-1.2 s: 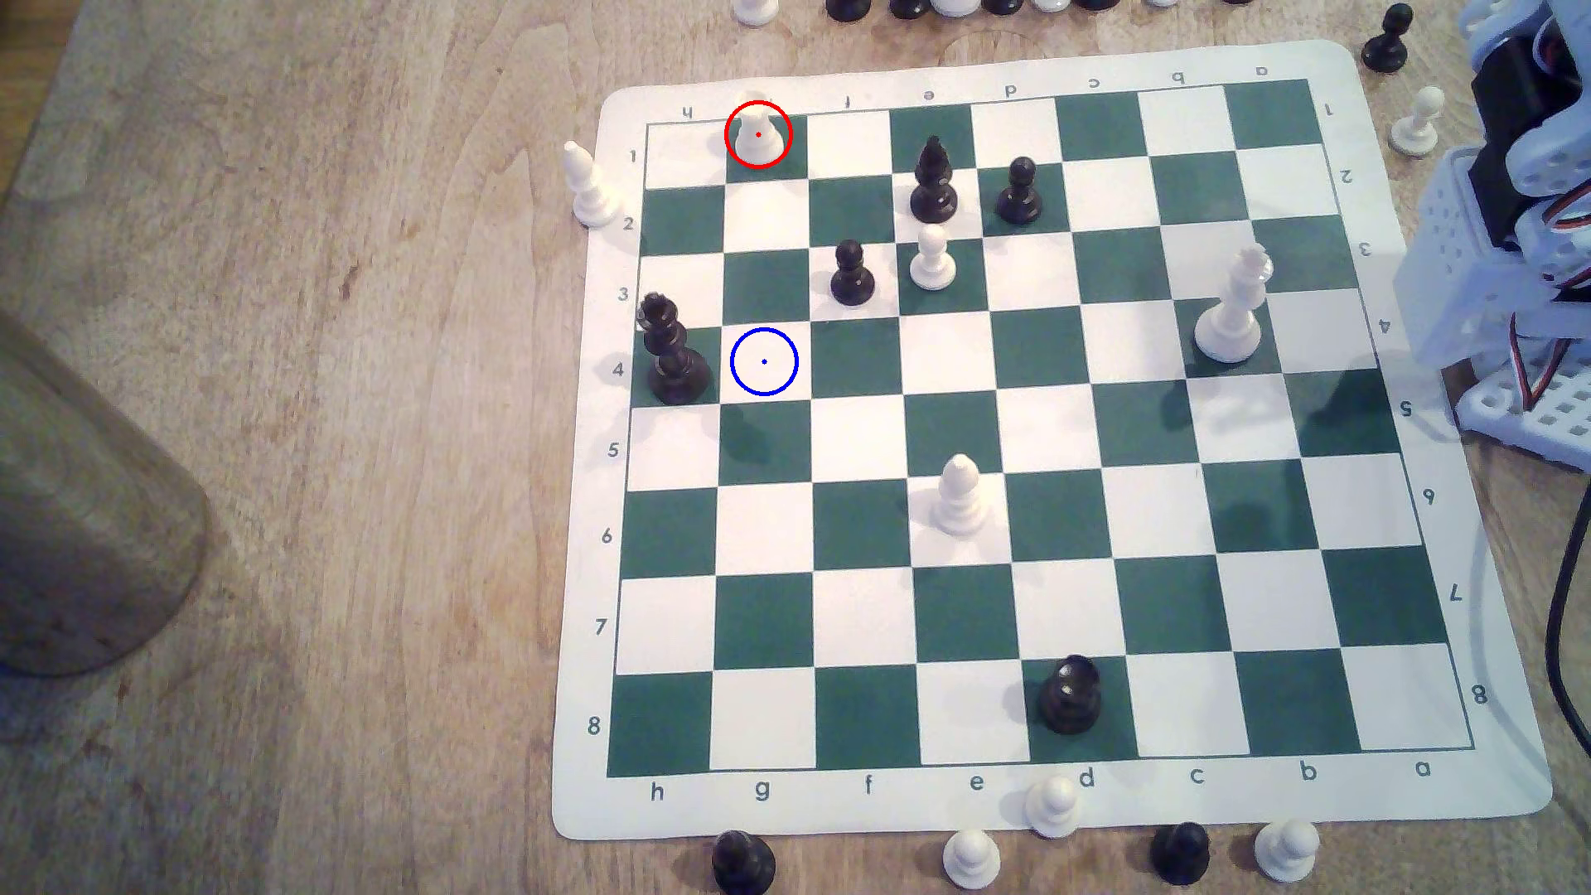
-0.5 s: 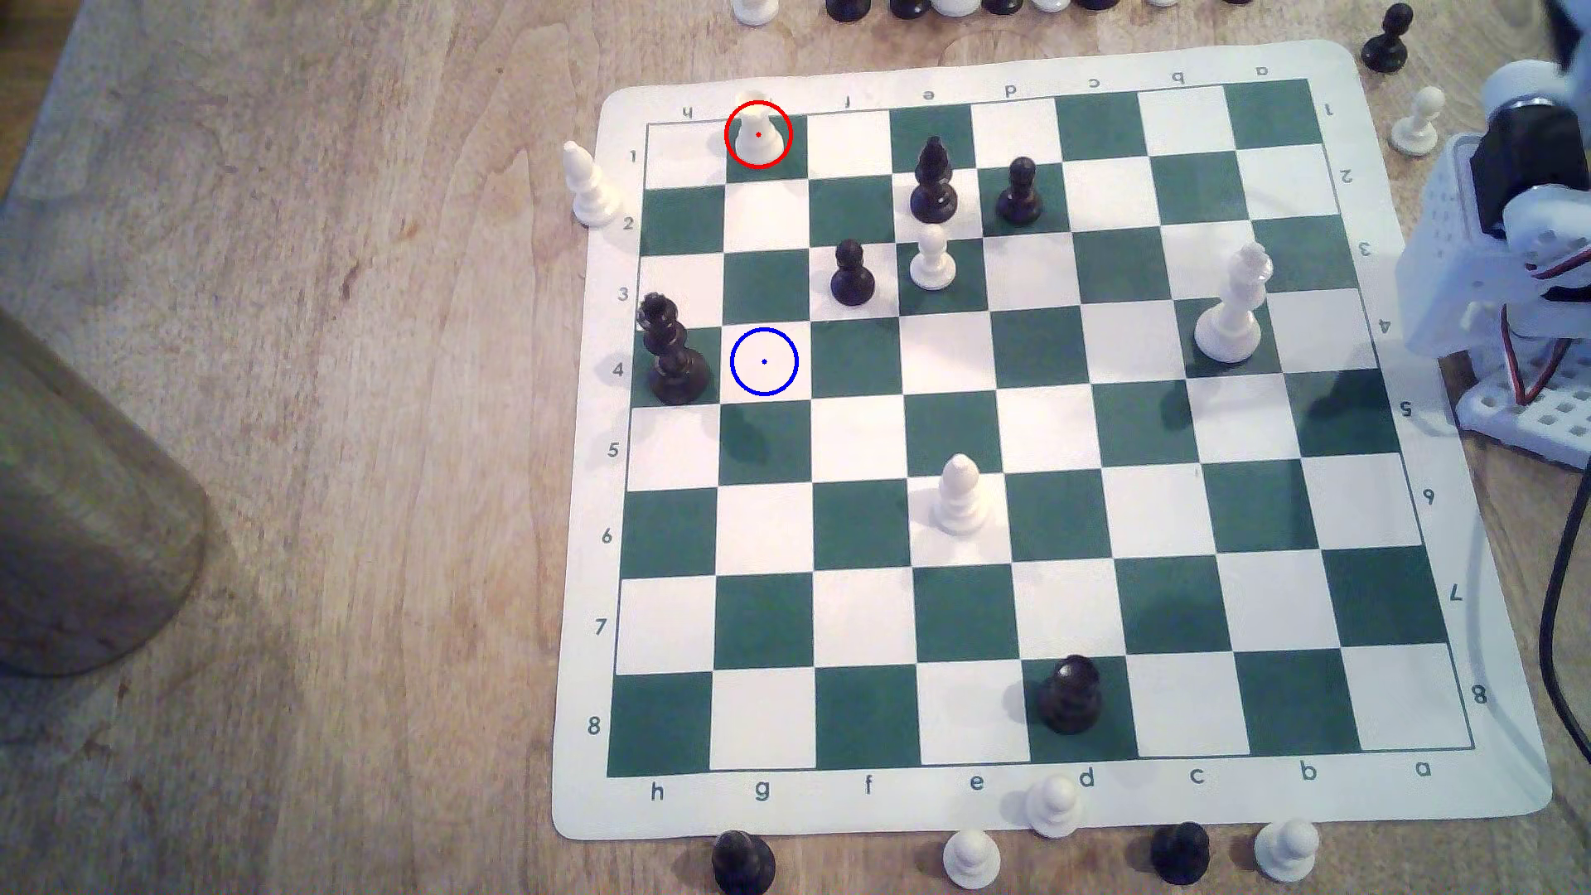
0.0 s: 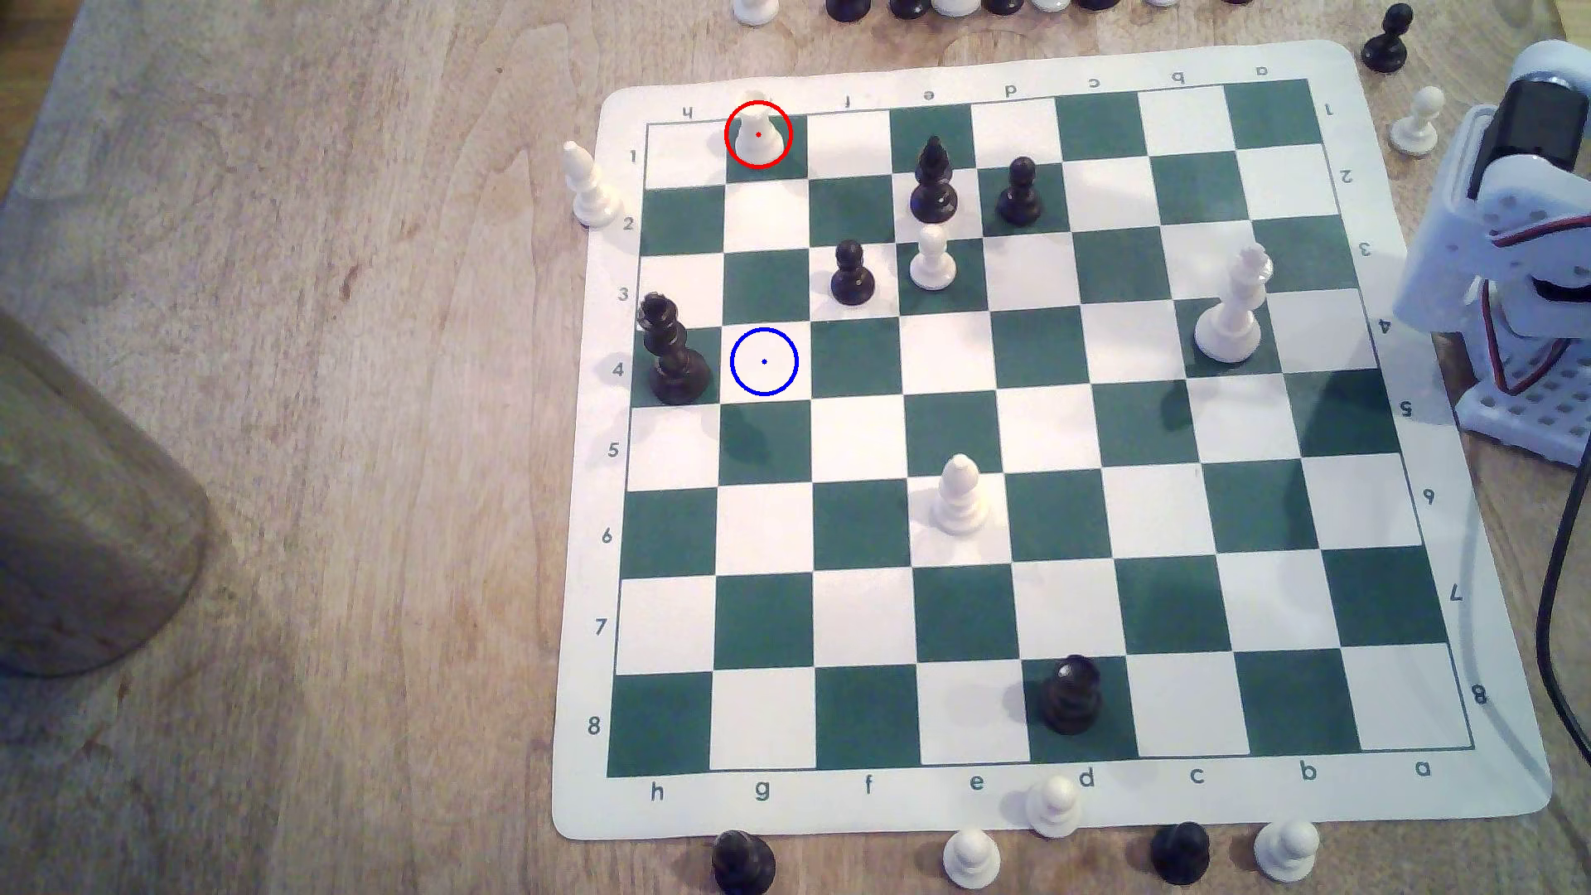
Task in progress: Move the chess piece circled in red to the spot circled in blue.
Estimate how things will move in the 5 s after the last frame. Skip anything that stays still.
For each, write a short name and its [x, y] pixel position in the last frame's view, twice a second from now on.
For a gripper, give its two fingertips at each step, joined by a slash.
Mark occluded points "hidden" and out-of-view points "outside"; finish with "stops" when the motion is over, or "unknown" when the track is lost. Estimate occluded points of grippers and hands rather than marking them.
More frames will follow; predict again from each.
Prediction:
white chess rook: [758, 134] [758, 134] [758, 134] [758, 134] [758, 134] [758, 133] [757, 131] [754, 128] [749, 128] [738, 106] [727, 124]
gripper: outside outside [955, 37]/[969, 11] [852, 66]/[877, 33] [795, 125]/[818, 95] [774, 159]/[801, 122] [748, 123]/[774, 91] [741, 122]/[764, 92] [723, 128]/[739, 107] [726, 129]/[734, 119] [712, 99]/[719, 86]

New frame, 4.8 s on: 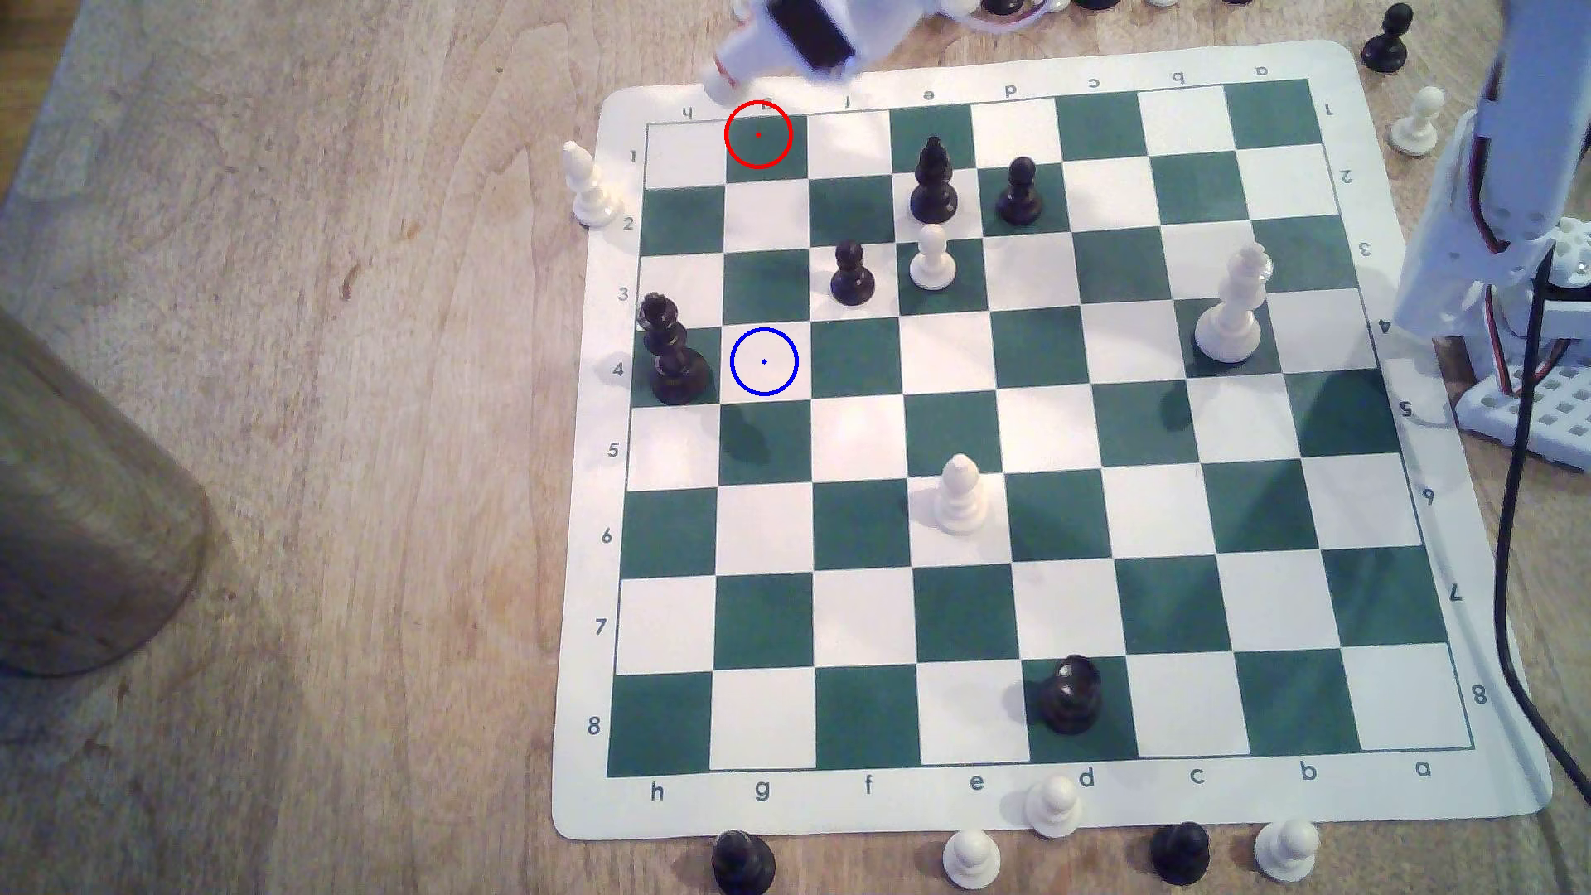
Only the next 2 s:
white chess rook: [726, 72] [728, 201] [753, 317] [760, 349] [763, 359]
gripper: [716, 74]/[724, 63] [716, 205]/[720, 190] [743, 329]/[745, 314] [761, 363]/[763, 348] [749, 352]/[751, 337]

